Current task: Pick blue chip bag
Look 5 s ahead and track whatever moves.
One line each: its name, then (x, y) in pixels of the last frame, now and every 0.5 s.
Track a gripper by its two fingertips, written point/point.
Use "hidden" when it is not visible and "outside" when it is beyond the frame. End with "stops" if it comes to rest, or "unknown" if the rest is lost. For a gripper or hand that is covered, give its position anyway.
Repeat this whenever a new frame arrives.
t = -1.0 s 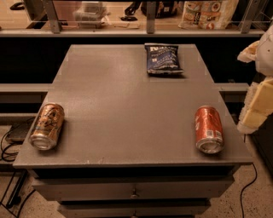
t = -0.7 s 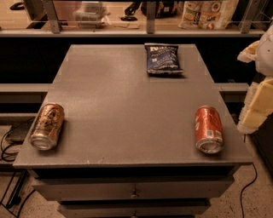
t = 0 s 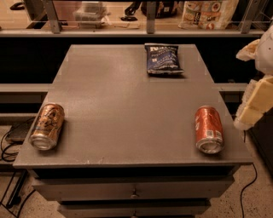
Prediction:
blue chip bag: (163, 60) (163, 60) (163, 60) (163, 60) (163, 60) (163, 60) (163, 60) (163, 60) (163, 60) (164, 54) (164, 49)
white gripper with yellow fingers: (239, 125)/(237, 56) (213, 102)/(222, 45) (198, 90)/(211, 42) (188, 86)/(204, 41) (177, 81)/(196, 41) (172, 80)/(192, 44) (166, 79)/(187, 46) (159, 79)/(180, 50) (153, 77)/(173, 52) (157, 68)/(171, 50) (160, 58)/(169, 47)

